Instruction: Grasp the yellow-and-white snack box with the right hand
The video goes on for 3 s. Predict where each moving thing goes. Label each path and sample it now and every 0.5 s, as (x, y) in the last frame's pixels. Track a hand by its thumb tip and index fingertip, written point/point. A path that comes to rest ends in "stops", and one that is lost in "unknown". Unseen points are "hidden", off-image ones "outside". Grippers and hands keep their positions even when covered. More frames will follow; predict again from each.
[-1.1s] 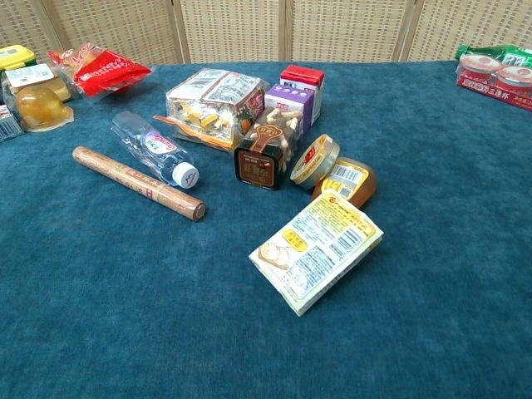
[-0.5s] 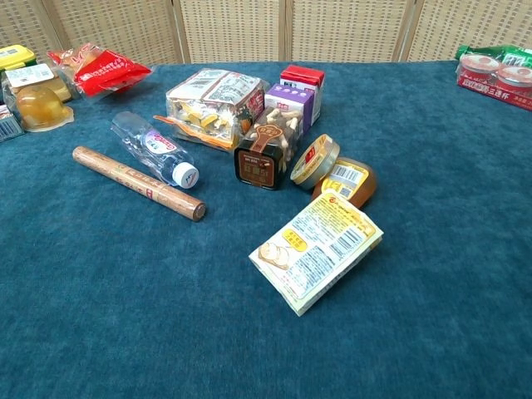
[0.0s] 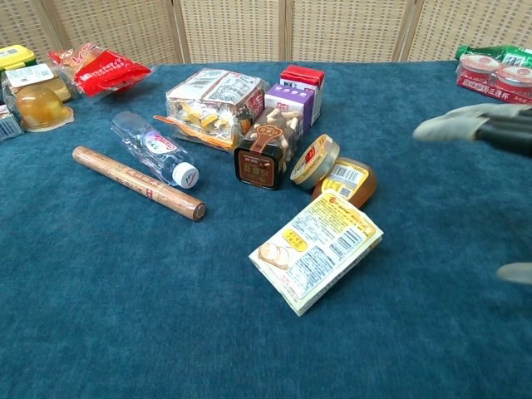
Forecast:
yellow-and-white snack box: (316, 250) (316, 250) (316, 250) (316, 250) (320, 259) (332, 248) (325, 189)
silver five-fingered robot hand: (499, 273)/(415, 134) (380, 293)/(282, 169) (360, 289)/(269, 182) (342, 290)/(256, 195) (331, 302)/(274, 237) (337, 290)/(290, 227) (329, 237)/(278, 165)

